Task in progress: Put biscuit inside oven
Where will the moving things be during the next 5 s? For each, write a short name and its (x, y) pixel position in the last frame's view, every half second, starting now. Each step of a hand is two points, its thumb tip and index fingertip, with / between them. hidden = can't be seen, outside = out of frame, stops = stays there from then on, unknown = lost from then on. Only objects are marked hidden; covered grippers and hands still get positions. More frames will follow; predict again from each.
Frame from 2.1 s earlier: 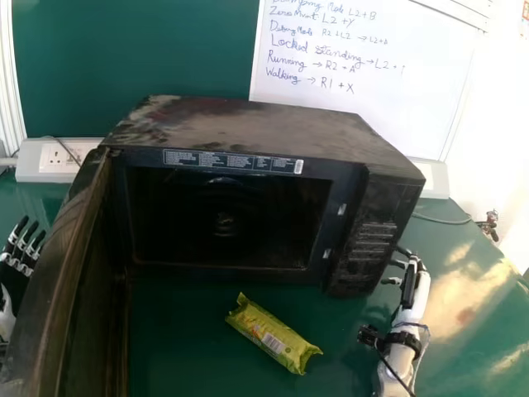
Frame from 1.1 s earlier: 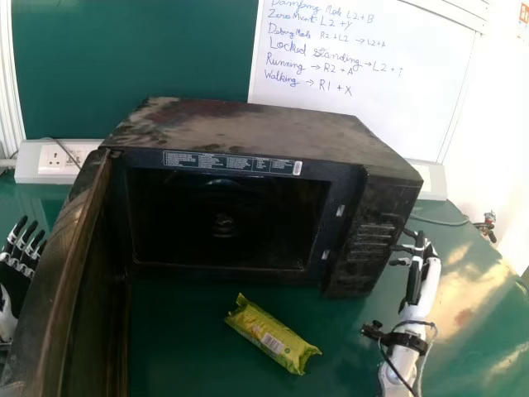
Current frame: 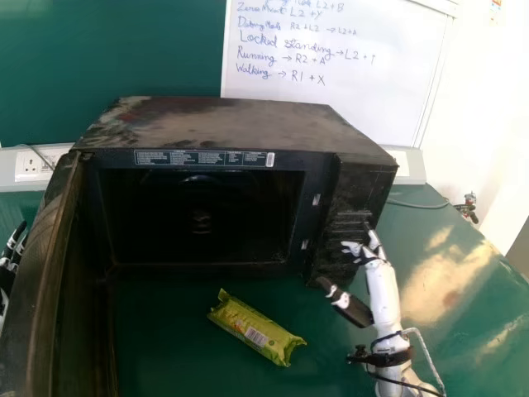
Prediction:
right robot hand: (318, 280)/(351, 234) (298, 293)/(322, 248) (276, 307)/(297, 253) (265, 317)/(290, 264) (262, 322)/(288, 271) (260, 325)/(286, 275) (257, 334)/(282, 284) (252, 346)/(276, 298) (247, 357)/(271, 309) (239, 359)/(265, 308) (232, 358)/(258, 302)

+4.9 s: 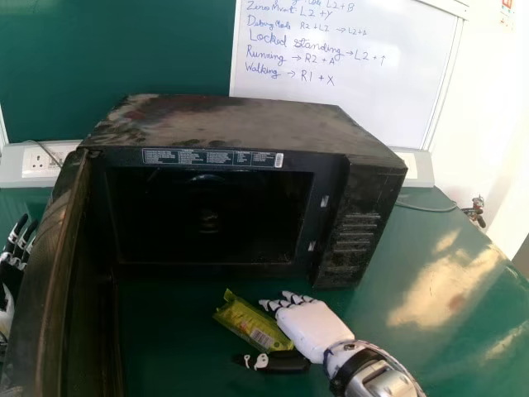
green biscuit packet: (260, 329) (260, 329) (260, 329) (261, 329) (262, 328) (264, 326) (264, 319) (263, 308) (262, 297) (261, 286) (257, 275)
right robot hand: (232, 358)/(259, 304) (231, 356)/(255, 296) (246, 352)/(258, 299) (256, 350)/(267, 310) (258, 350)/(274, 314) (260, 347)/(277, 311) (260, 338)/(278, 307) (258, 329)/(278, 300) (257, 320)/(279, 291) (257, 310)/(279, 281) (254, 300)/(276, 270)

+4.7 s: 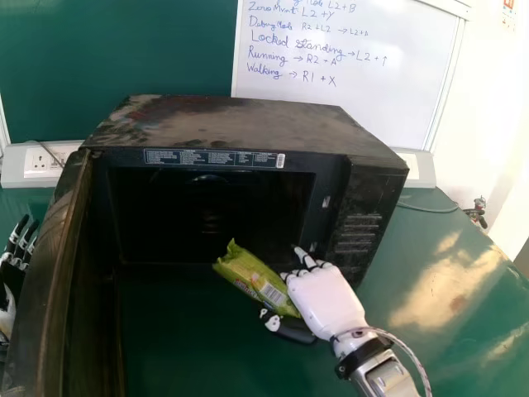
green biscuit packet: (260, 282) (255, 270) (249, 257) (245, 248) (242, 239) (241, 234) (240, 230) (230, 225) (224, 223) (212, 219) (193, 209)
left robot hand: (1, 280)/(27, 214) (1, 280)/(27, 214) (1, 280)/(26, 214) (0, 280)/(25, 213) (0, 279)/(23, 213) (0, 279)/(23, 212) (0, 279)/(22, 212) (0, 281)/(20, 214) (0, 282)/(20, 215) (0, 282)/(19, 217) (0, 281)/(15, 221)
right robot hand: (256, 307)/(279, 277) (252, 295)/(274, 265) (248, 283)/(269, 252) (245, 273)/(265, 243) (241, 263)/(261, 234) (240, 258)/(259, 230) (238, 253)/(256, 226) (229, 247)/(246, 221) (223, 245)/(240, 219) (211, 240)/(228, 214) (193, 232)/(211, 203)

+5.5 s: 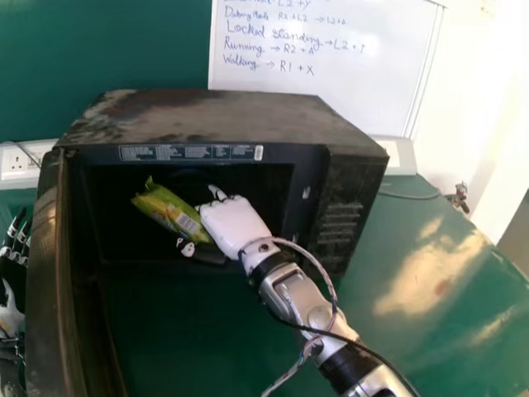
green biscuit packet: (174, 213) (174, 221) (168, 220) (161, 216) (166, 211) (173, 208) (177, 208) (175, 220) (180, 221) stops
right robot hand: (177, 237)/(196, 208) (174, 245)/(193, 216) (170, 242)/(187, 215) (163, 238)/(180, 211) (168, 232)/(184, 205) (174, 229)/(191, 202) (177, 227)/(194, 202) (169, 236)/(190, 199) (157, 241)/(179, 198) (165, 264)/(188, 216) (187, 287)/(205, 236)

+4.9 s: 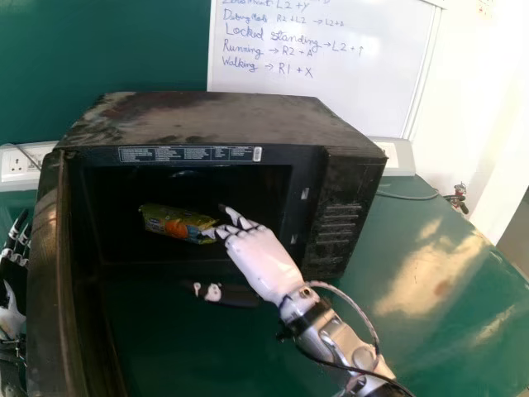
black microwave oven door: (64, 303) (64, 303) (64, 303) (64, 304) (64, 306) (64, 307) (63, 307) (66, 306) (97, 300) (175, 277) (201, 227)
left robot hand: (3, 279)/(26, 209) (3, 279)/(26, 211) (3, 280)/(26, 211) (2, 279)/(25, 211) (1, 279)/(24, 211) (0, 279)/(22, 211) (0, 279)/(18, 211) (0, 274)/(17, 208) (0, 267)/(31, 207) (1, 259)/(52, 212) (6, 252)/(81, 218)
right robot hand: (183, 285)/(201, 232) (204, 299)/(222, 248) (253, 297)/(263, 258) (307, 286)/(306, 250) (359, 274)/(349, 238) (395, 264)/(377, 230) (401, 261)/(380, 230) (402, 261)/(380, 230) (400, 263)/(377, 233) stops

